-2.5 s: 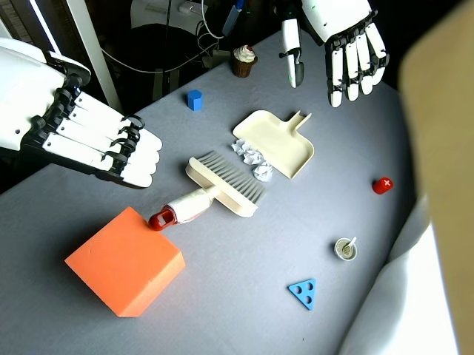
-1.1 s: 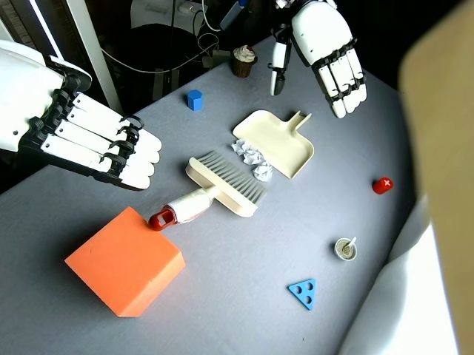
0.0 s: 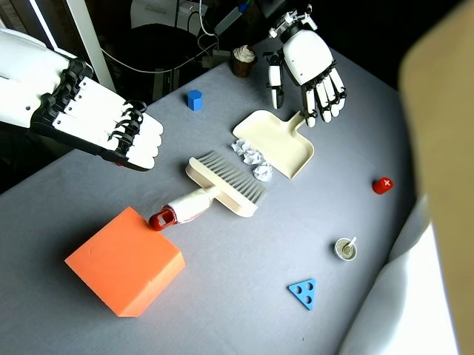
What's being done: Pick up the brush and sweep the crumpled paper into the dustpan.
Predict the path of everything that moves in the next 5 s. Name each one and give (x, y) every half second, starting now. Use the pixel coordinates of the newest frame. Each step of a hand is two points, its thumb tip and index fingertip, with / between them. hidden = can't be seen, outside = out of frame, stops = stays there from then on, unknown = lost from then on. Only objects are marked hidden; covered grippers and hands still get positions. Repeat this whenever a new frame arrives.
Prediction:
left robot hand: (120, 124)/(161, 129) (120, 125)/(162, 131) (120, 125)/(161, 131) (125, 126)/(167, 132) (136, 129)/(180, 135) (144, 141)/(189, 149) (164, 156)/(208, 164) (178, 174)/(215, 186) (190, 180)/(232, 200) (201, 183)/(250, 204) (205, 184)/(254, 205)
right robot hand: (278, 107)/(311, 125) (275, 112)/(307, 131) (278, 118)/(305, 134) (284, 114)/(299, 123) (286, 115)/(301, 123) (290, 116)/(304, 125) stops

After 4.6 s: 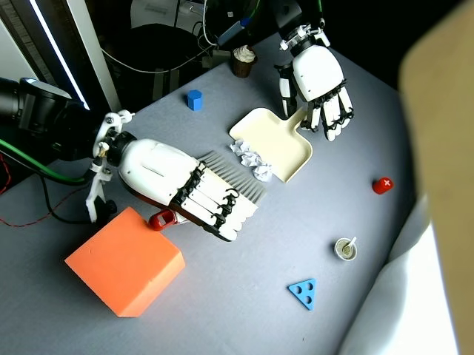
cream brush with red-tipped handle: (216, 189) (216, 189) (215, 188) (206, 184) (217, 176) (226, 157) (237, 161) (248, 160) (269, 138) (266, 145) (264, 140)
left robot hand: (204, 183)/(253, 205) (205, 184)/(254, 205) (205, 185)/(252, 205) (198, 183)/(226, 201) (212, 173)/(237, 199) (228, 153)/(255, 181) (243, 155)/(261, 186) (255, 154)/(269, 184) (276, 133)/(292, 156) (271, 139)/(289, 167) (269, 133)/(287, 161)

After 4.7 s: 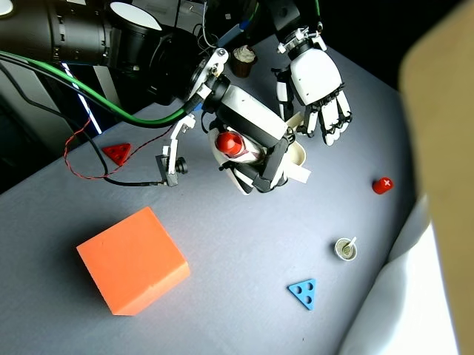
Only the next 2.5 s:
cream brush with red-tipped handle: (261, 155) (266, 129) (223, 138) (188, 140) (174, 126) (146, 153)
left robot hand: (266, 148)/(284, 178) (272, 123)/(289, 149) (236, 133)/(260, 165) (204, 136)/(233, 172) (180, 116)/(209, 150) (153, 135)/(178, 169)
right robot hand: (286, 120)/(300, 130) (287, 120)/(300, 130) (286, 120)/(300, 130) (286, 121)/(301, 131) (287, 123)/(308, 135) (290, 118)/(333, 142)

